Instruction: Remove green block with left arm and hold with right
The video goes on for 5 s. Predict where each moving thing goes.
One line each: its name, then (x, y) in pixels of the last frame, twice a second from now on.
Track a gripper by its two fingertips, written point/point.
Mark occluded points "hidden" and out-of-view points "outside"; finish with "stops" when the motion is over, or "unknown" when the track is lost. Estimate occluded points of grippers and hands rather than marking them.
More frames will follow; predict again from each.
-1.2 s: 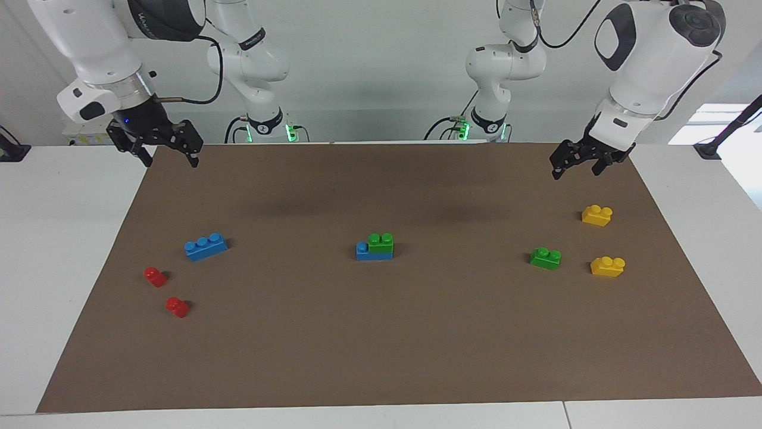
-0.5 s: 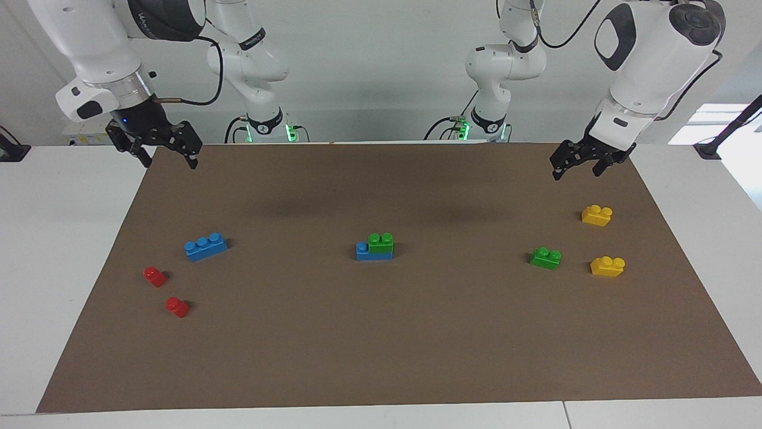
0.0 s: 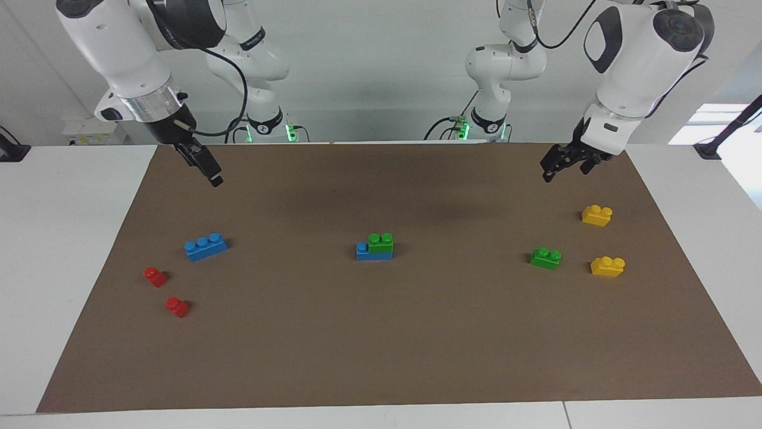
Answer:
green block: (381, 243) (381, 243) (381, 243) (381, 243) (381, 243) (381, 243) (380, 243) (380, 242) (383, 239) (406, 223) (475, 192)
long blue block: (374, 251) (374, 251) (374, 251) (374, 251) (374, 251) (374, 251) (374, 251) (374, 251) (375, 251) (369, 252) (328, 257)
robot's left gripper: (548, 179)/(582, 171) (496, 196)/(516, 174) (441, 214)/(442, 185) (413, 237)/(406, 207) (392, 252)/(384, 223) (391, 258)/(383, 229) (384, 256)/(377, 229) (381, 250)/(378, 237) (381, 249)/(378, 239) (402, 233)/(400, 222) (476, 202)/(477, 192)
robot's right gripper: (196, 165)/(218, 184) (246, 190)/(250, 216) (309, 213)/(310, 241) (339, 226)/(339, 253) (345, 227)/(346, 254) (357, 235)/(358, 262) (361, 240)/(361, 266) (362, 247)/(362, 264) (362, 252)/(362, 262) (362, 252)/(362, 262) (314, 261)/(314, 271)

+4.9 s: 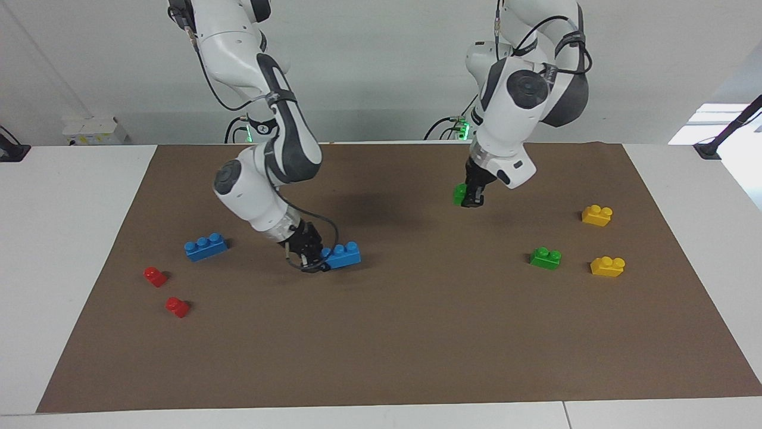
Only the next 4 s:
green block: (466, 194) (525, 190) (543, 207) (534, 219) stops
long blue block: (342, 256) (256, 258) (223, 263) (227, 273) stops
robot's left gripper: (465, 206)/(465, 195) (526, 196)/(532, 188) (536, 213)/(547, 212) (526, 222)/(537, 222) (532, 210)/(563, 210) (567, 170)/(603, 169) (560, 173)/(598, 174) (567, 175)/(606, 175) (568, 175)/(607, 175)
robot's right gripper: (327, 259)/(328, 270) (235, 261)/(235, 272) (213, 267)/(213, 278) (216, 279)/(215, 289) (218, 278)/(218, 292) (207, 263)/(206, 291) (183, 242)/(194, 266) (167, 194)/(201, 204) (163, 162)/(206, 163)

